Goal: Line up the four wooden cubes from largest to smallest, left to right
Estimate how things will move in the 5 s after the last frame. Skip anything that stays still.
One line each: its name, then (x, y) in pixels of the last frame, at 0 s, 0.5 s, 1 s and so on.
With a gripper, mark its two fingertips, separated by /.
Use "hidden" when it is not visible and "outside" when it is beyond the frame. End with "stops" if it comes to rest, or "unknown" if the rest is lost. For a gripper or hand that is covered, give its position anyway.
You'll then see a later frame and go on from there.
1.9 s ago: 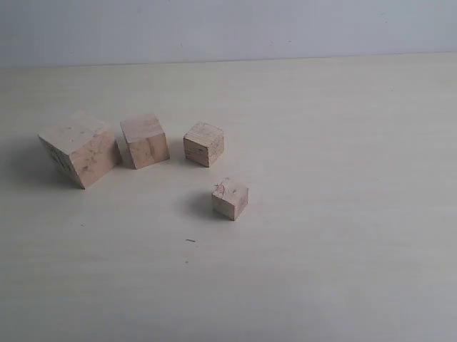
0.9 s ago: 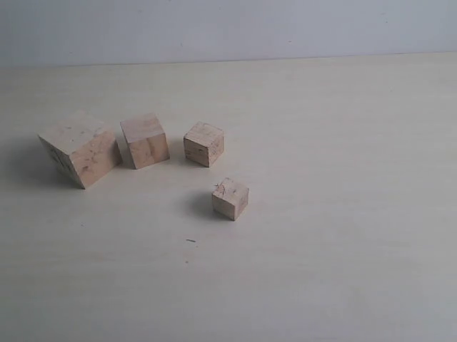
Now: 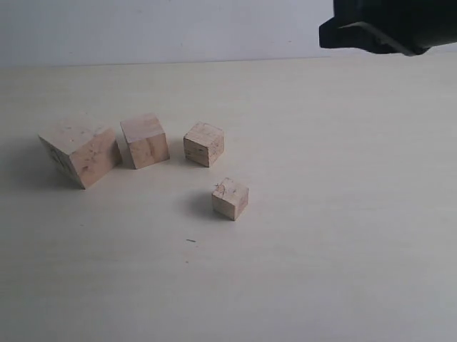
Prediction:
largest wooden cube: (81, 149) (81, 149) (81, 149) (81, 149) (81, 149) (81, 147) (88, 161) (101, 191) stops
robot's right gripper: (319, 38)/(320, 38) (174, 118)/(202, 98) (74, 136)/(116, 94) (55, 145)/(99, 106) (57, 158)/(100, 119) (65, 160)/(109, 123) (72, 164)/(107, 132) (113, 210)/(118, 165) (112, 209)/(117, 164) stops

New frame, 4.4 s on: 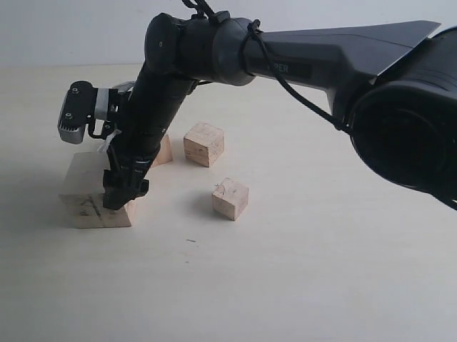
robot's right gripper: (109, 207)/(117, 163) (108, 208)/(118, 165) (109, 211)/(119, 167) (109, 218)/(121, 167) (100, 204)/(115, 150) (121, 129)/(153, 78) (118, 73)/(174, 50) (115, 97)/(171, 79) (116, 117)/(173, 101) (118, 129)/(173, 113) (120, 134)/(174, 117)

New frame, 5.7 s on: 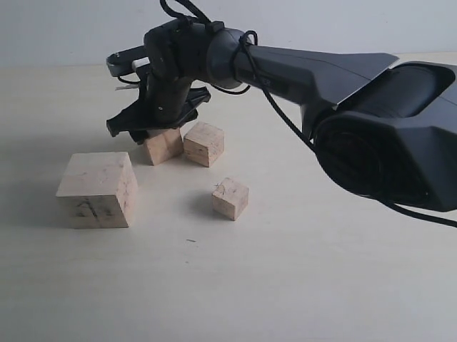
second-largest wooden cube: (161, 138) (174, 143) (188, 147) (186, 157) (174, 171) (164, 182) (157, 188) (148, 188) stops
small striped wooden cube: (204, 144) (217, 150) (230, 156) (236, 159) stops
robot's right gripper: (140, 141)/(175, 128) (159, 144)/(190, 124) (160, 156)/(187, 138) (174, 184)/(184, 158) (176, 197)/(175, 165) (161, 204)/(162, 170) (151, 205)/(155, 172) (142, 206)/(148, 173) (144, 217)/(151, 178) (142, 218)/(153, 169) (150, 180)/(160, 127)

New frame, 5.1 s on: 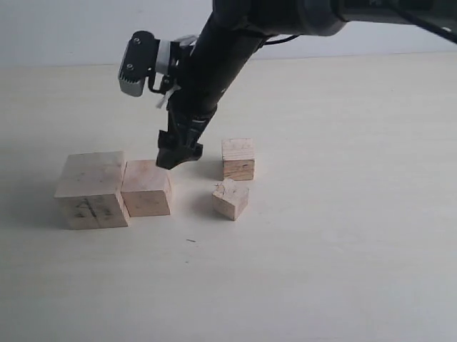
small striped wooden cube: (238, 159) (238, 159) (238, 159) (241, 158) (220, 163) (212, 169) (207, 174) (203, 177) (198, 180) (191, 184) (189, 185)
smallest wooden cube: (230, 198) (230, 198) (230, 198) (230, 198) (230, 198) (235, 201) (242, 206) (246, 208) stops
robot's right gripper: (161, 167)/(172, 114) (225, 107)/(279, 90) (214, 149)/(268, 142) (220, 162)/(255, 158) (216, 164)/(240, 147) (205, 185)/(219, 163) (216, 194)/(222, 169) (204, 190)/(206, 163) (203, 193)/(200, 165) (192, 191)/(191, 161) (196, 195)/(195, 166)

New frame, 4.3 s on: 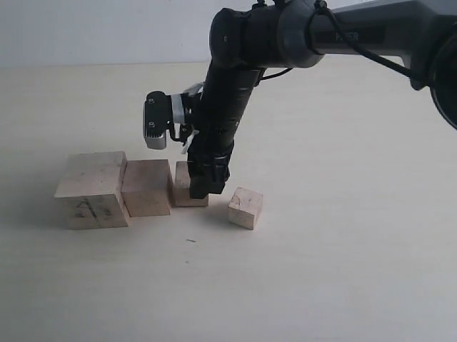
small striped wooden cube: (192, 184) (190, 185) (188, 185) (186, 186) stops
robot's right gripper: (196, 199)/(194, 170) (196, 194)/(195, 165) (193, 197)/(191, 168) (189, 200)/(188, 171) (183, 205)/(183, 171) (180, 212)/(181, 166) (188, 196)/(191, 150) (206, 191)/(215, 150) (242, 175)/(266, 138) (237, 193)/(262, 160) (233, 196)/(257, 163)

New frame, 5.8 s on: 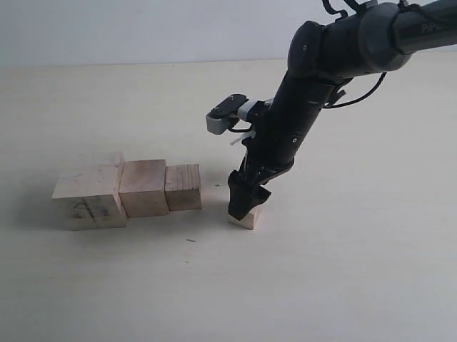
smallest wooden cube: (246, 208) (246, 208) (266, 197) (259, 180) (242, 182) (224, 182) (217, 183) (215, 183) (214, 185) (215, 188) (215, 189)
robot's right gripper: (235, 216)/(258, 184) (236, 220)/(257, 192) (258, 213)/(267, 193) (254, 197)/(252, 173) (239, 191)/(237, 168) (221, 199)/(219, 177) (216, 200)/(215, 177) (213, 201)/(211, 178) (213, 201)/(211, 178) (207, 214)/(207, 180) (205, 206)/(205, 171)

